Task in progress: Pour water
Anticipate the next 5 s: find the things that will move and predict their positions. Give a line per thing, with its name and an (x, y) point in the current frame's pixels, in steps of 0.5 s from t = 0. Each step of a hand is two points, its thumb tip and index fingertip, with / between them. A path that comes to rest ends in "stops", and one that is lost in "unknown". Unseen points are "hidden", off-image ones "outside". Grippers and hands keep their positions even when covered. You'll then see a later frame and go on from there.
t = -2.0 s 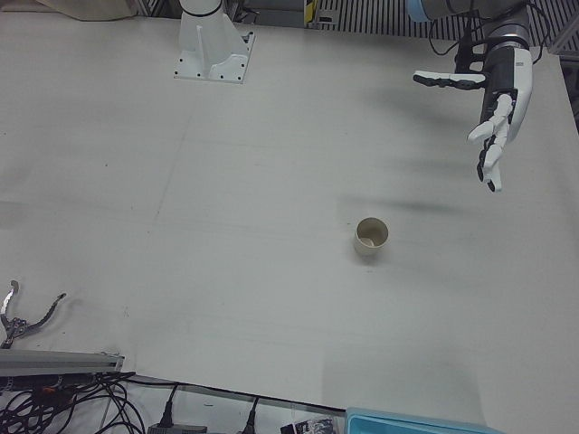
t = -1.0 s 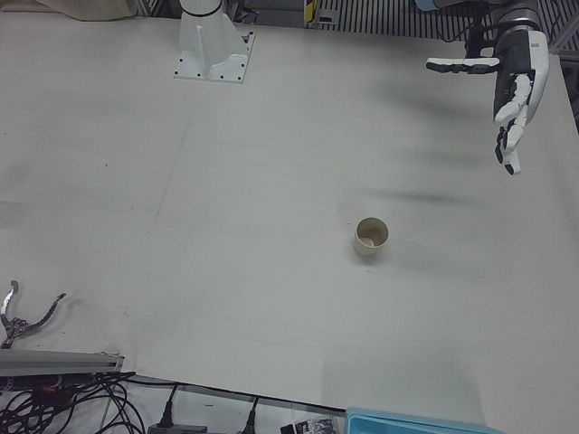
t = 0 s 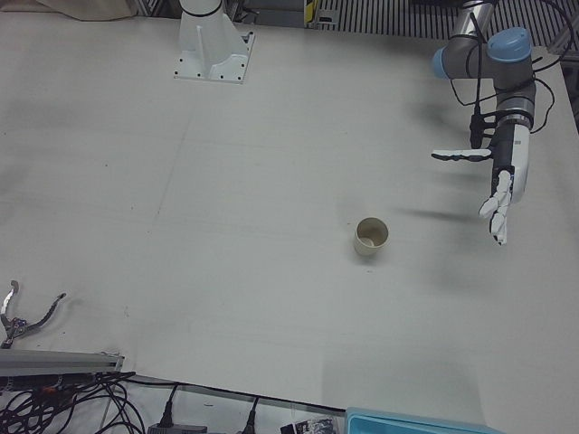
right robot hand: (432, 155)/(480, 215) (410, 173)/(446, 232) (391, 189)/(419, 247) (374, 203)/(397, 260) (369, 202)/(392, 261) (363, 204)/(384, 263) (356, 210)/(373, 264) (348, 215)/(362, 266) (346, 221)/(359, 254) (345, 220)/(357, 249) (344, 219)/(354, 245)

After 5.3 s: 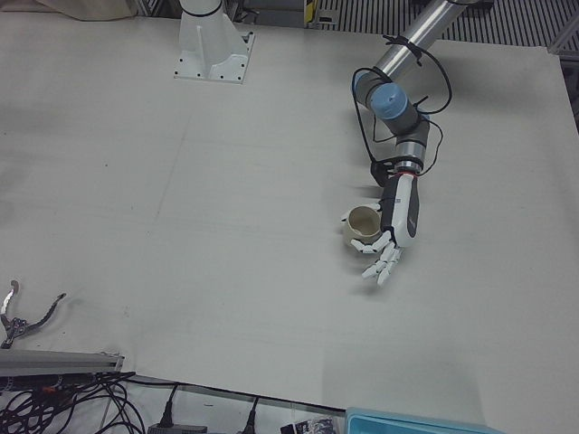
beige cup: (362, 226) (351, 222) (344, 219) (342, 219) (340, 218) (339, 218) (340, 218) (340, 218) (341, 218) (341, 217) (322, 212)
right robot hand: (343, 219)/(353, 241) (339, 218)/(340, 237) (337, 217)/(332, 235) (335, 216)/(330, 234) (333, 215)/(327, 233) (333, 214)/(327, 233) (334, 214)/(327, 233) (334, 214)/(327, 233) (334, 214)/(327, 233) (334, 214)/(327, 232) (315, 208)/(308, 226)

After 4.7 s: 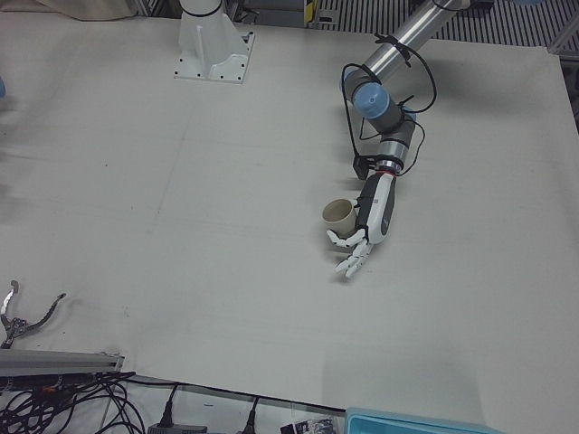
beige cup: (341, 217) (303, 207) (265, 196) (228, 186) (202, 184) (176, 182) (155, 176) (137, 169) (133, 166) (154, 175) (175, 184)
white paper cup: hidden hidden hidden hidden hidden (4, 114) (22, 120) (54, 131) (76, 138) hidden hidden
right robot hand: (334, 213)/(327, 231) (297, 202)/(289, 220) (259, 191)/(251, 209) (223, 180)/(214, 198) (198, 178)/(187, 195) (173, 176)/(160, 193) (154, 171)/(139, 187) (138, 164)/(121, 179) (133, 162)/(115, 177) (153, 169)/(137, 186) (172, 176)/(158, 195)
left robot hand: outside outside outside outside outside (22, 104)/(5, 146) (41, 110)/(23, 151) (73, 119)/(54, 159) (95, 126)/(74, 164) outside outside

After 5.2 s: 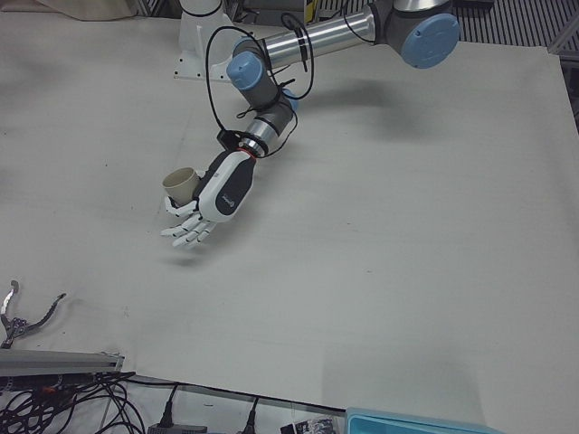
beige cup: (183, 187) (242, 198) (302, 208) (349, 220) (375, 230) (374, 236) (355, 250) (336, 263) (329, 270) (332, 271) (335, 272)
right robot hand: (180, 179)/(166, 199) (239, 189)/(227, 210) (299, 198)/(288, 221) (344, 208)/(336, 234) (364, 214)/(363, 246) (352, 212)/(363, 259) (355, 205)/(377, 272) (357, 197)/(390, 285) (362, 194)/(398, 292) (368, 195)/(402, 292) (372, 195)/(405, 293)

